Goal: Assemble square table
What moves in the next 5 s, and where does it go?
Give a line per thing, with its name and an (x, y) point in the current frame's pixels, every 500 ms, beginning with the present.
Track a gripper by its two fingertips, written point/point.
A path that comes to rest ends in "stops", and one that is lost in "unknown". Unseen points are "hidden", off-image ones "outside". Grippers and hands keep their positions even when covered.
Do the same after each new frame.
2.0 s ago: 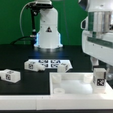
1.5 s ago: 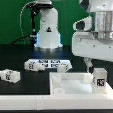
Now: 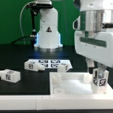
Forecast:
gripper: (93, 74)/(98, 77) (95, 73)/(96, 77) (96, 73)/(94, 76) (99, 60)/(98, 66) (97, 62)/(97, 68) (83, 55)/(93, 59) (78, 57)/(93, 60) (72, 55)/(90, 56) (63, 58)/(81, 58) (56, 59)/(74, 60) (49, 57)/(66, 58)

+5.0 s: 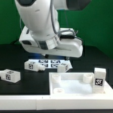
white table leg with tags: (64, 67) (64, 67) (64, 67) (64, 67) (64, 67) (63, 66) (62, 61) (62, 57) (63, 53) (61, 52) (57, 58)
gripper: (49, 57)/(66, 58) (55, 57)/(70, 60) (57, 60)/(72, 63) (57, 61)/(72, 64) (55, 66)/(69, 69) (58, 66)/(67, 68) (58, 59)/(64, 60) (58, 56)/(66, 57) (59, 44)/(68, 44) (54, 49)/(64, 49) (50, 49)/(60, 50)

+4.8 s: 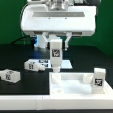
white table leg with tags: (56, 55) (59, 62) (60, 70) (59, 75) (59, 78) (61, 79) (61, 79) (61, 79) (60, 79) (59, 79) (58, 79)
gripper: (51, 49)/(61, 49) (53, 54)/(64, 55) (55, 63)/(65, 64) (53, 70)/(64, 70) (54, 73)/(64, 74) (52, 73)/(66, 74) (46, 69)/(70, 70) (50, 73)/(74, 73) (49, 74)/(69, 75) (55, 74)/(64, 76) (57, 73)/(61, 76)

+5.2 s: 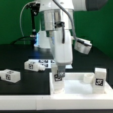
gripper: (61, 74)/(61, 76) (61, 72)/(66, 77) (55, 72)/(71, 76) (50, 72)/(72, 74) (56, 73)/(65, 74) (61, 73)/(62, 76) (62, 72)/(62, 78) (54, 71)/(70, 75) (46, 72)/(69, 73) (52, 72)/(62, 73) (56, 72)/(62, 74)

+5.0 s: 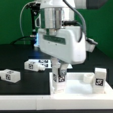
gripper: (56, 72)/(62, 74) (60, 72)/(59, 75) (57, 72)/(67, 77) (50, 73)/(71, 75) (51, 74)/(67, 75) (55, 74)/(62, 76) (60, 74)/(58, 77) (56, 73)/(63, 78) (51, 73)/(67, 78) (52, 74)/(66, 76) (57, 74)/(62, 76)

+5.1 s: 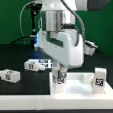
gripper: (58, 74)/(61, 77) (63, 75)/(59, 78) (60, 73)/(69, 78) (52, 74)/(70, 77) (55, 74)/(64, 77) (59, 74)/(58, 77) (60, 74)/(57, 78) (57, 73)/(64, 79) (49, 74)/(67, 77) (54, 75)/(62, 77) (57, 74)/(59, 77)

